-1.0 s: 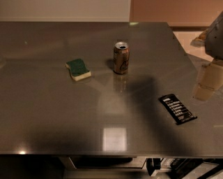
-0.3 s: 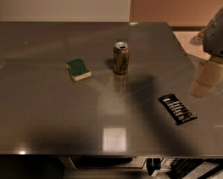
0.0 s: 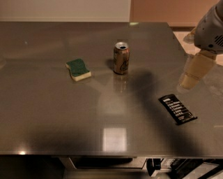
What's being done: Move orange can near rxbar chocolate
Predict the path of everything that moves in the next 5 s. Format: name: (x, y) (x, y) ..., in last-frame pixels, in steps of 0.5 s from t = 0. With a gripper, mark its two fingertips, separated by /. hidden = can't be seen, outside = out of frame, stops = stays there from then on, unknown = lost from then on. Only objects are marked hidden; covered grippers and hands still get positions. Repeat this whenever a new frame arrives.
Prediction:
orange can: (121, 58) (121, 58) (121, 58) (121, 58) (121, 58) (121, 58) (121, 58) (123, 58) (131, 58) (140, 64) (146, 72)
robot gripper: (182, 89)/(185, 40) (160, 79)/(169, 39) (143, 72)/(154, 39) (132, 70)/(143, 40) (123, 67)/(134, 41) (118, 65)/(129, 42) (117, 61)/(125, 46) (120, 58)/(126, 49) (129, 58)/(134, 49) (139, 64)/(144, 54) (145, 73)/(149, 61)

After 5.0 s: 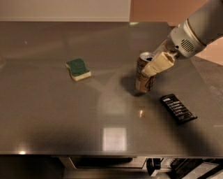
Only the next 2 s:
orange can: (146, 72) (151, 78) (153, 79) (155, 80) (159, 80)
robot gripper: (145, 73)/(149, 61) (150, 79)/(155, 67) (153, 80)/(157, 69) (155, 81)/(159, 70) (159, 83)/(163, 71)

